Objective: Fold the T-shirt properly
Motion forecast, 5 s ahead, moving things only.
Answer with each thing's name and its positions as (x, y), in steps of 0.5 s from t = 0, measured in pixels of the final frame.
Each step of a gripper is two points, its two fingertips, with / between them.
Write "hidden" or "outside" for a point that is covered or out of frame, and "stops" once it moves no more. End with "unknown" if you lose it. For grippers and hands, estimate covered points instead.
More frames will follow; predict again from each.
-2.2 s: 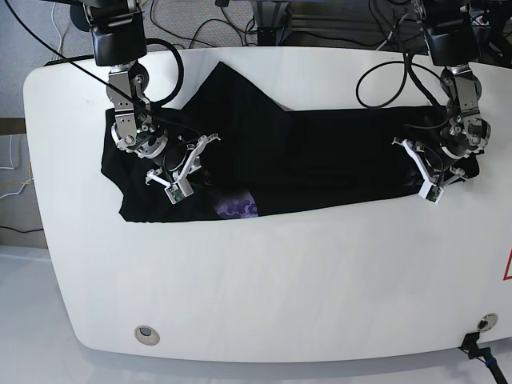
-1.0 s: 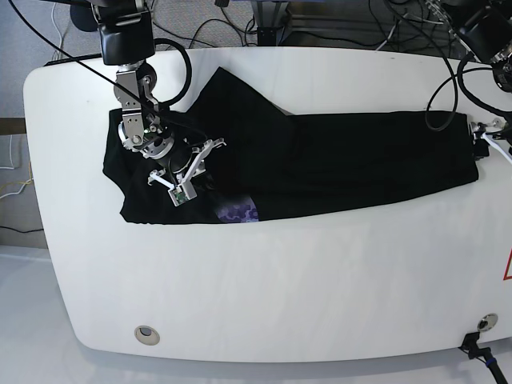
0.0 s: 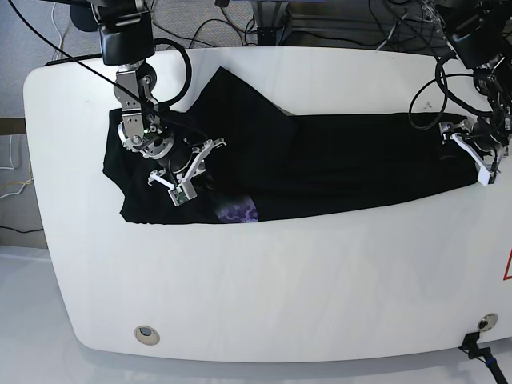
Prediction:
black printed T-shirt: (272, 161) (268, 163) (253, 164) (237, 163) (238, 164) (239, 164) (240, 165) (242, 165) (245, 166) (245, 162) (243, 158)
robot's left gripper: (469, 160)/(434, 159) (443, 160)/(440, 160) (383, 183)/(380, 181) (316, 188)/(313, 186) (296, 189)/(293, 187) (319, 199)/(293, 182) (313, 212)/(285, 187) (328, 201)/(301, 173) (301, 185)/(278, 160) (348, 214)/(321, 195) (358, 203)/(332, 187)
robot's right gripper: (211, 184)/(208, 185) (211, 184)/(208, 185) (211, 184)/(208, 185) (215, 184)/(212, 185) (215, 184)/(212, 185) (216, 184)/(213, 185) (219, 185)/(216, 186) (223, 185)/(220, 186) (224, 184)/(221, 185) (224, 184)/(221, 185) (227, 181)/(222, 183)

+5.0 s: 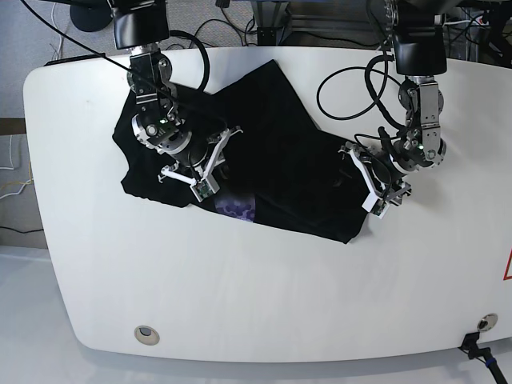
black printed T-shirt: (243, 158) (242, 156) (242, 156) (242, 156) (242, 155) (247, 156) (261, 164) (270, 170) (276, 170) (292, 167) (301, 165)
robot's left gripper: (358, 203)/(332, 187) (359, 200)/(332, 184) (360, 199)/(334, 184) (360, 199)/(334, 184) (360, 198)/(334, 182) (359, 193)/(333, 177) (344, 192)/(318, 176) (326, 191)/(300, 174) (343, 198)/(314, 177) (396, 217)/(361, 199) (389, 211)/(355, 187)
robot's right gripper: (227, 181)/(222, 183) (150, 211)/(121, 204) (117, 170)/(93, 158) (128, 142)/(108, 129) (165, 155)/(144, 144) (155, 160)/(152, 159) (221, 184)/(219, 184) (309, 203)/(307, 204) (309, 199)/(307, 200) (347, 194)/(332, 201) (344, 208)/(318, 222)

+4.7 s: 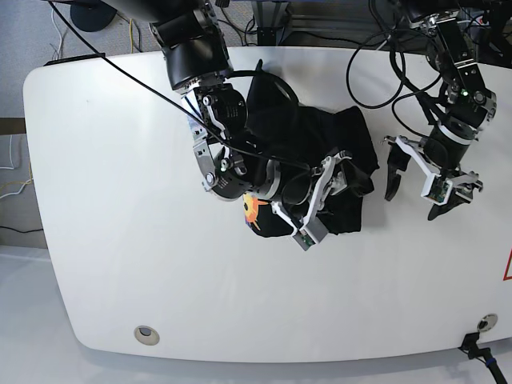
black printed T-shirt: (301, 165) (302, 165) (299, 165) (291, 166) (283, 167) (280, 163) (281, 156) (284, 151) (289, 159) (290, 172) (290, 182)
robot's left gripper: (425, 219)/(389, 202) (333, 176)/(303, 149) (331, 165)/(305, 141) (354, 197)/(329, 177) (359, 223)/(334, 202) (342, 185)/(317, 157) (334, 178)/(309, 149) (282, 159)/(259, 129) (295, 154)/(276, 124) (322, 176)/(303, 146) (350, 208)/(325, 179)
robot's right gripper: (366, 195)/(342, 209) (325, 224)/(298, 239) (291, 214)/(276, 221) (247, 211)/(244, 212) (253, 192)/(250, 192) (251, 230)/(249, 231) (264, 202)/(237, 209) (274, 240)/(243, 248) (238, 221)/(237, 221) (236, 206)/(235, 206) (238, 244)/(237, 245)

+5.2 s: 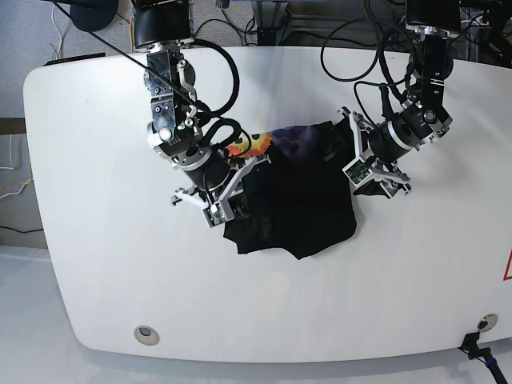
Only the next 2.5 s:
robot's left gripper: (352, 194)/(328, 165) (342, 178)/(318, 153) (397, 189)/(367, 167) (401, 127)/(385, 117) (414, 60)/(398, 53) (353, 12)/(339, 5)
robot's right gripper: (244, 219)/(244, 219) (249, 175)/(249, 175) (229, 183)/(229, 183) (178, 130)/(178, 130) (169, 48)/(168, 48) outside

